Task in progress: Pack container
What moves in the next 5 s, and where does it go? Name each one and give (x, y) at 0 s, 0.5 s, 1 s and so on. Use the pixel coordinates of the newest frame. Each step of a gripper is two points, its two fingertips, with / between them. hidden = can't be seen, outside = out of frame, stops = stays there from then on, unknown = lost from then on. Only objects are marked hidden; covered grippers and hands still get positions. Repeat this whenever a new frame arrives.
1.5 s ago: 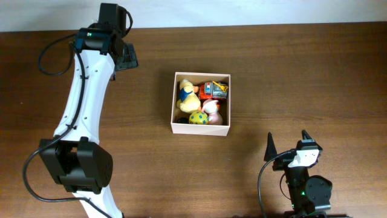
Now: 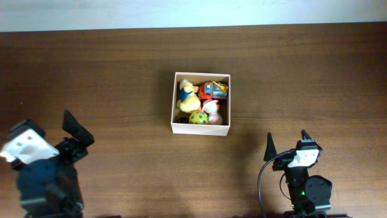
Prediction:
robot's left gripper: (31, 134)/(66, 111) (58, 136)/(90, 119) (62, 144)/(93, 127) (71, 146)/(99, 131) (74, 147)/(102, 133) (83, 145)/(111, 134) (90, 143)/(118, 135) (98, 139)/(129, 138) stops

